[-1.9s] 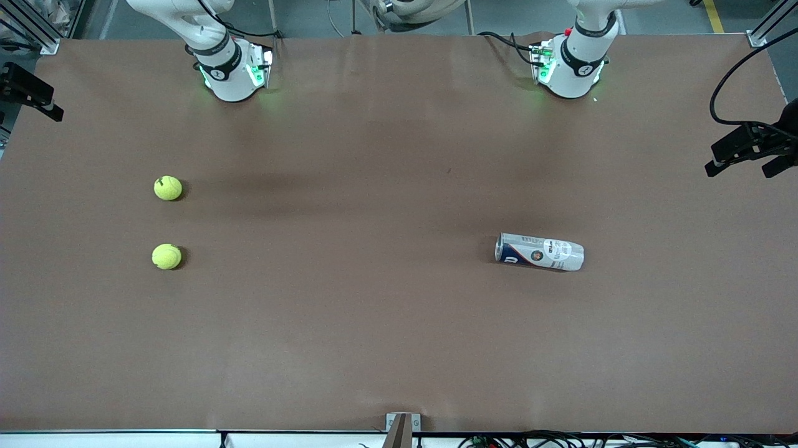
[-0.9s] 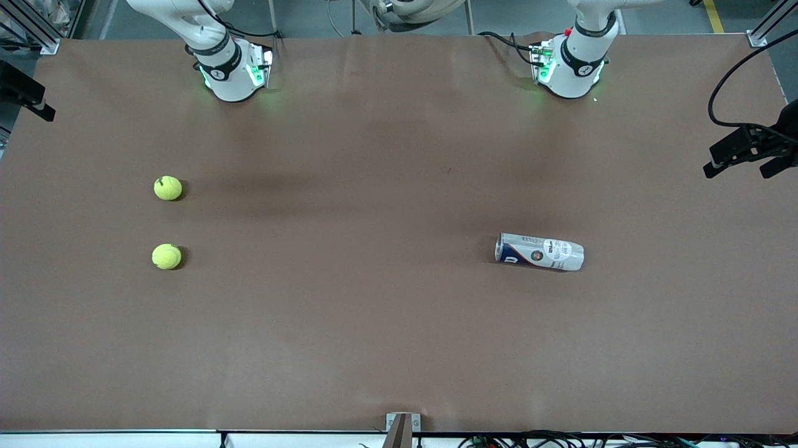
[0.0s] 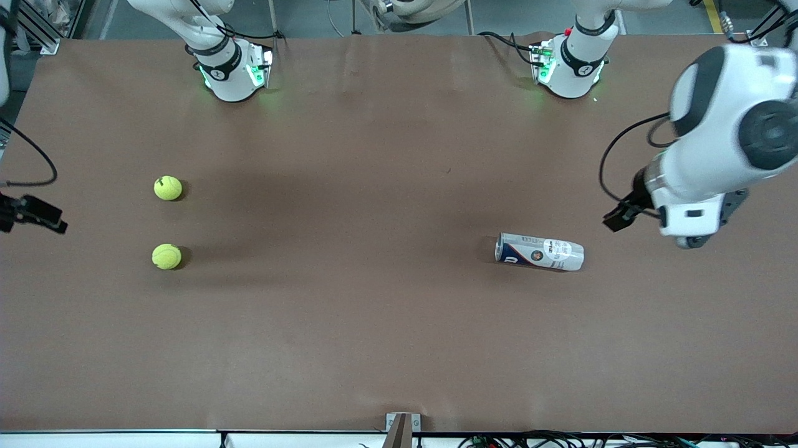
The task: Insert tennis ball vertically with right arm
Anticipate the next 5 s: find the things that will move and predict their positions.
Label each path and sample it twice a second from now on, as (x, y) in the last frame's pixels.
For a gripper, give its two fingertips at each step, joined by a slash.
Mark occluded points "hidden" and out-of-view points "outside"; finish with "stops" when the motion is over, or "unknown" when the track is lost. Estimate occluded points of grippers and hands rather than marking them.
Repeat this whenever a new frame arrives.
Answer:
yellow tennis ball: (167, 256) (167, 256) (167, 256) (167, 256) (167, 256) (167, 256) (167, 256) (154, 257) (136, 257) (117, 242) (101, 219)
robot's left gripper: (609, 219)/(638, 186) (565, 245)/(581, 208) (550, 263)/(557, 228) (548, 260)/(552, 227) (554, 267)/(555, 233) (552, 266)/(553, 233) (552, 265)/(553, 232) (550, 265)/(552, 233) (549, 265)/(552, 233) (547, 263)/(550, 239) (540, 261)/(542, 242)
robot's right gripper: (12, 228)/(63, 229) (51, 252)/(94, 254) (108, 257)/(143, 260) (134, 254)/(166, 258) (142, 261)/(174, 264) (150, 258)/(181, 261) (157, 258)/(178, 260) (143, 261)/(165, 263) (127, 264)/(149, 267) (106, 243)/(129, 248) (87, 217)/(111, 224)

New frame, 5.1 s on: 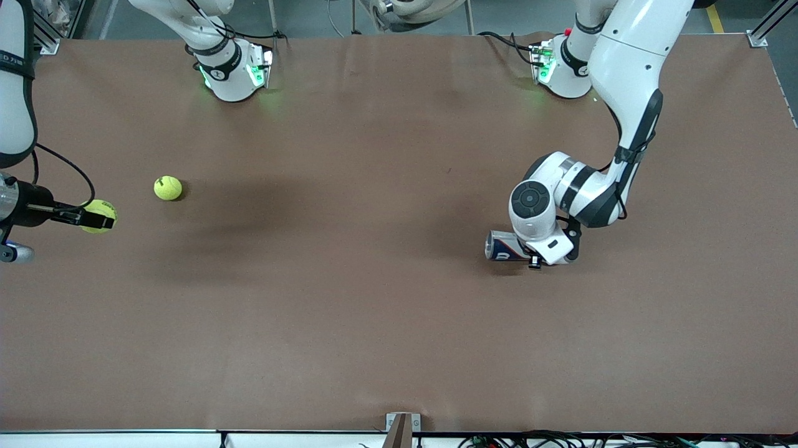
yellow tennis ball: (98, 217) (109, 213) (145, 213) (193, 213) (266, 206) (312, 201) (340, 207) (355, 205) (362, 202) (368, 201) (369, 206)
white and blue tennis ball can: (530, 249) (487, 240) (442, 231) (415, 227) (396, 222) (387, 218) stops
robot's left gripper: (537, 261)/(538, 241) (493, 252)/(494, 232) (449, 246)/(451, 226) (421, 247)/(421, 226) (400, 244)/(398, 223) (394, 242)/(392, 221) (388, 237)/(386, 217) stops
robot's right gripper: (87, 217)/(111, 223) (99, 213)/(122, 221) (134, 211)/(156, 222) (181, 212)/(201, 225) (264, 203)/(282, 219) (305, 195)/(322, 214) (331, 205)/(347, 226) (344, 199)/(360, 220) (355, 192)/(372, 212) (358, 195)/(376, 214) (357, 198)/(375, 217)

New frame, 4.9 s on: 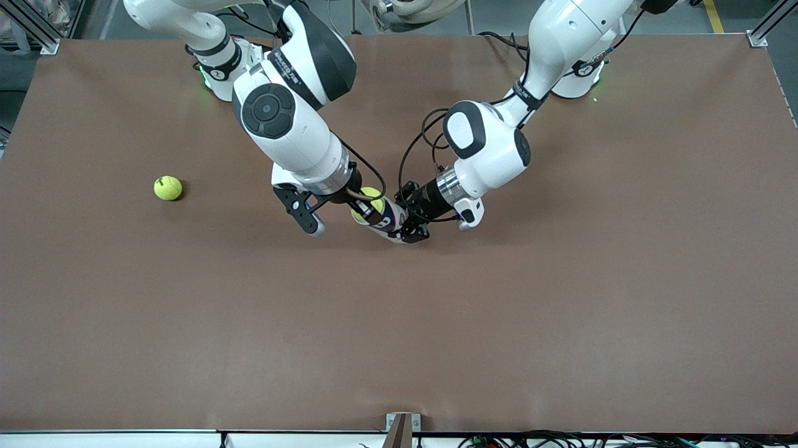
yellow tennis ball: (368, 204) (370, 209) (374, 210) (375, 210) (375, 209) (379, 208) (382, 212) hidden hidden hidden hidden
yellow tennis ball: (168, 188) (168, 188) (168, 188) (168, 188) (168, 188) (168, 188) (168, 188) (167, 188) (165, 188) (163, 188) (146, 183)
robot's right gripper: (357, 198)/(375, 217) (353, 194)/(377, 220) (327, 207)/(354, 234) (226, 234)/(258, 256) (147, 221)/(181, 235) (119, 192)/(151, 202) (130, 185)/(161, 191) (140, 185)/(170, 190) (147, 187)/(176, 193) (155, 189)/(174, 192) (135, 183)/(156, 187)

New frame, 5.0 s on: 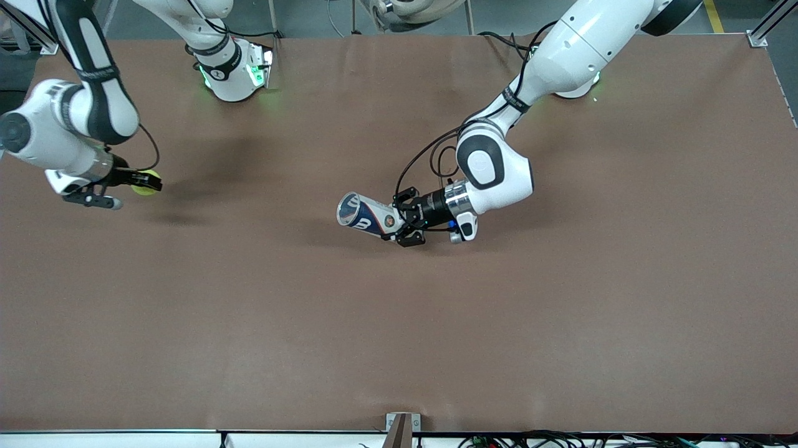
yellow tennis ball: (146, 183) (168, 185) (242, 184) (291, 196) (324, 212) (338, 208) (342, 205) (344, 206) (359, 213) (366, 215) (373, 215)
robot's right gripper: (136, 183)/(157, 187) (141, 184)/(163, 191) (238, 180)/(260, 193) (295, 197)/(313, 212) (317, 209)/(334, 225) (330, 204)/(347, 220) (333, 200)/(351, 216) (331, 196)/(353, 216) (319, 199)/(345, 222) (280, 210)/(310, 231) (173, 231)/(210, 242)

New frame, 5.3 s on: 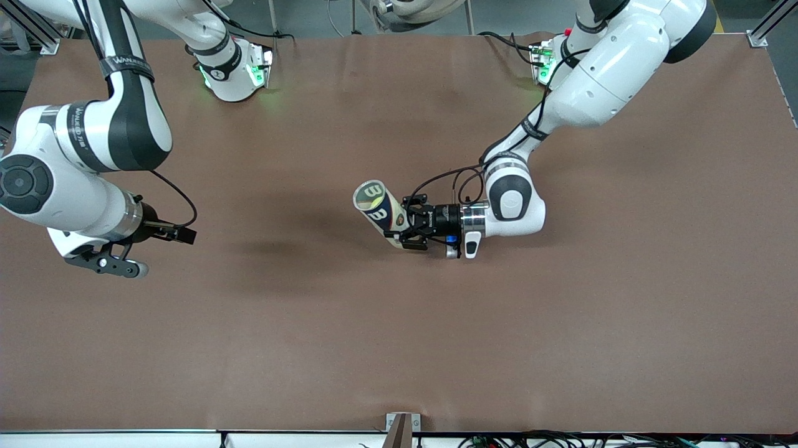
yellow tennis ball: (382, 213) (388, 220) (393, 225) (393, 226) (397, 229) (408, 238) (415, 246) (417, 252) (421, 247) (420, 239) (420, 240)
white and blue tennis ball can: (385, 215) (391, 224) (397, 231) (397, 232) (401, 234) (410, 241) (416, 248) (418, 252) (421, 248) stops
robot's left gripper: (383, 234)/(384, 214) (388, 243)/(389, 223) (392, 249)/(392, 229) (395, 251)/(395, 230) (396, 253)/(396, 229) (400, 258)/(400, 228) (408, 268)/(408, 236) (411, 271)/(412, 238) (414, 265)/(418, 232) (416, 252)/(422, 220) (430, 253)/(438, 222)
robot's right gripper: (148, 229)/(188, 238) (69, 227)/(114, 228) (22, 229)/(74, 228) (14, 231)/(66, 231) (11, 231)/(63, 231) (11, 230)/(63, 230) (11, 231)/(64, 230) (4, 227)/(59, 224) (29, 204)/(78, 198) (29, 188)/(80, 181) (17, 168)/(71, 161)

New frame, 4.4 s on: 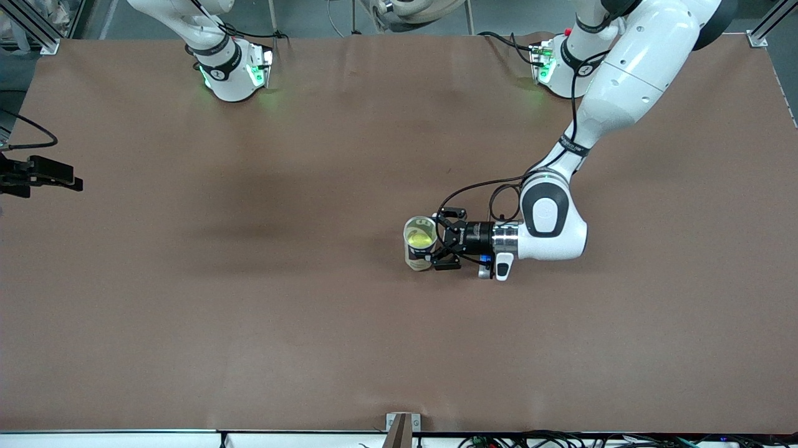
robot's left gripper: (415, 254)/(421, 222) (425, 252)/(432, 220) (449, 265)/(459, 235) (511, 276)/(529, 252) (579, 273)/(607, 252) (645, 248)/(681, 233) (677, 203)/(721, 193) (685, 192)/(731, 185) (685, 192)/(732, 185) (685, 189)/(733, 184) (684, 184)/(734, 179)
robot's right gripper: (31, 192)/(80, 185) (23, 172)/(77, 164) (0, 154)/(55, 149) (10, 142)/(64, 136) (9, 137)/(64, 130) (12, 138)/(66, 131) (13, 131)/(66, 129) stops

